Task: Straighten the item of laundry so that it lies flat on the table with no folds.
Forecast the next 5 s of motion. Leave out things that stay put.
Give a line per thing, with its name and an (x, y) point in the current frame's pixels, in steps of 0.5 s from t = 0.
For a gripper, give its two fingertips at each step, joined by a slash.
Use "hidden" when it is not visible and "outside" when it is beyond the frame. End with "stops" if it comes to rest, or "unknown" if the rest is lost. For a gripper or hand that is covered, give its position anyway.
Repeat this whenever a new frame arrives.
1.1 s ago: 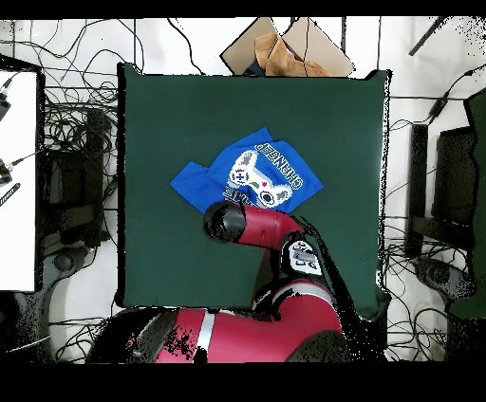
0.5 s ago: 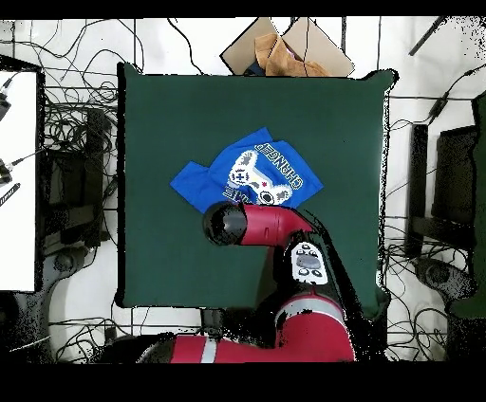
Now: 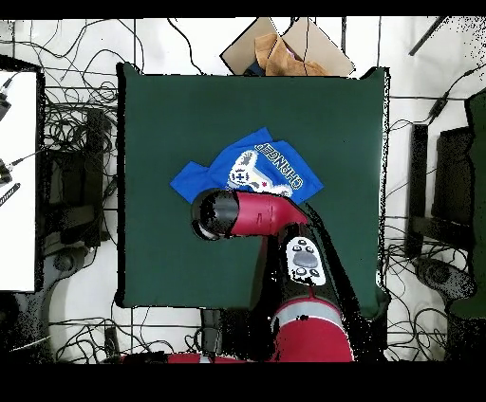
blue printed T-shirt: (249, 181) (249, 181) (249, 181) (249, 181) (249, 181) (249, 181) (249, 181) (250, 174) (252, 155) stops
gripper: (226, 222)/(226, 222) (229, 179)/(229, 179) (230, 165)/(230, 165) (235, 148)/(235, 148) (242, 130)/(242, 130) (249, 144)/(249, 144) (251, 148)/(251, 148) (255, 131)/(255, 131) (260, 88)/(260, 88) (259, 105)/(259, 105) (257, 136)/(257, 136)

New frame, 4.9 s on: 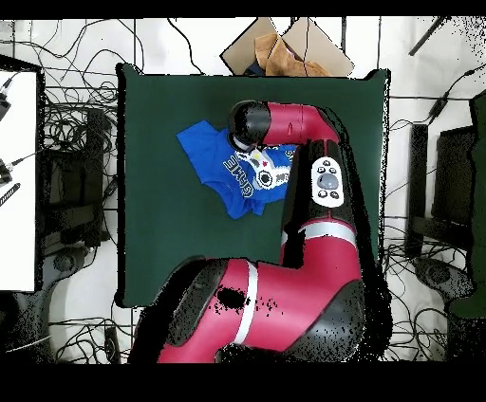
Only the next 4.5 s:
gripper: (259, 136)/(259, 136) (254, 133)/(254, 133) (250, 140)/(250, 140) (249, 125)/(249, 125) (228, 105)/(228, 105) (239, 127)/(239, 127) (258, 133)/(258, 133) (263, 131)/(263, 131) (253, 151)/(253, 151) (254, 158)/(254, 158)

